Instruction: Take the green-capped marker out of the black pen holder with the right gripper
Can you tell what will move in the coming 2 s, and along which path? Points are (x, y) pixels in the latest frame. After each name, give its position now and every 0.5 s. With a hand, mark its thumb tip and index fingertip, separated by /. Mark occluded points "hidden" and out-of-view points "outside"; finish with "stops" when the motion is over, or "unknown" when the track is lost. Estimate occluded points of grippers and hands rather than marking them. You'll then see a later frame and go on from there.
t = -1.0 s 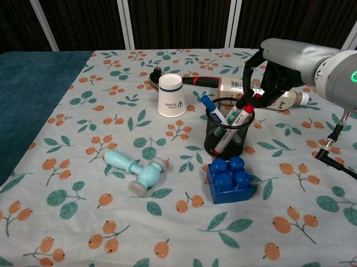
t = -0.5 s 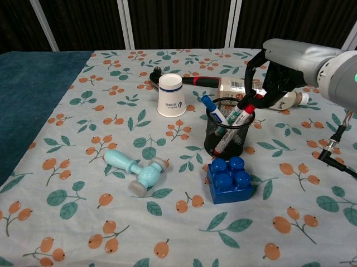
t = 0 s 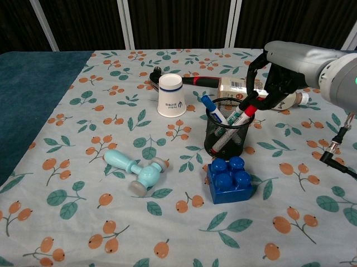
green marker with dark cap: (236, 113) (243, 101) (273, 68) (319, 97) (332, 122)
right robot hand: (250, 101)/(250, 95) (258, 87)/(259, 82) (299, 45)/(298, 40) (346, 78)/(343, 71) outside

